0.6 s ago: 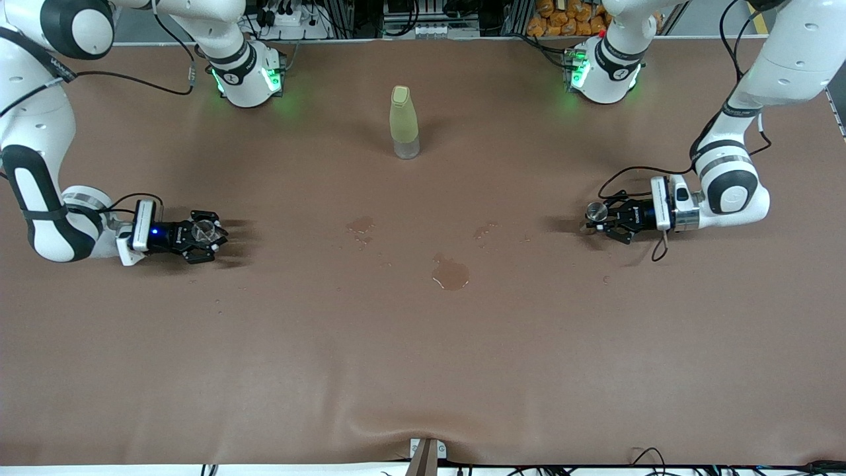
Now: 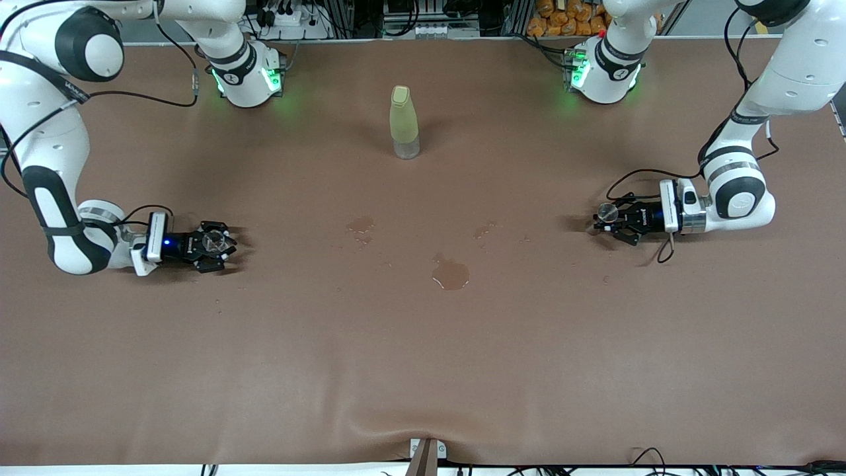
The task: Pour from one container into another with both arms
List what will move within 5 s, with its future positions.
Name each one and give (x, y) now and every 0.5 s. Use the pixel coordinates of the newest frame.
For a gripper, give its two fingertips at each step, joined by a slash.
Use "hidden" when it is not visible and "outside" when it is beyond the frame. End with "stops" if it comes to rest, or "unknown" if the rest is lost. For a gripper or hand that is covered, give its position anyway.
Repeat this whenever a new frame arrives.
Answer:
robot's left gripper: (593, 219)/(594, 227) (594, 218)/(595, 230) (598, 213)/(600, 239) (632, 208)/(633, 243) (684, 200)/(686, 236) (714, 202)/(728, 230) (704, 213)/(736, 226) (669, 207)/(714, 213) (692, 204)/(741, 200) (696, 208)/(748, 200) (700, 207)/(752, 199)
robot's right gripper: (241, 249)/(241, 243) (243, 254)/(243, 248) (242, 254)/(243, 248) (239, 263)/(241, 240) (232, 268)/(235, 236) (187, 267)/(193, 235) (139, 261)/(145, 225) (96, 241)/(113, 208) (68, 200)/(104, 182) (65, 183)/(113, 175) (41, 177)/(93, 171)

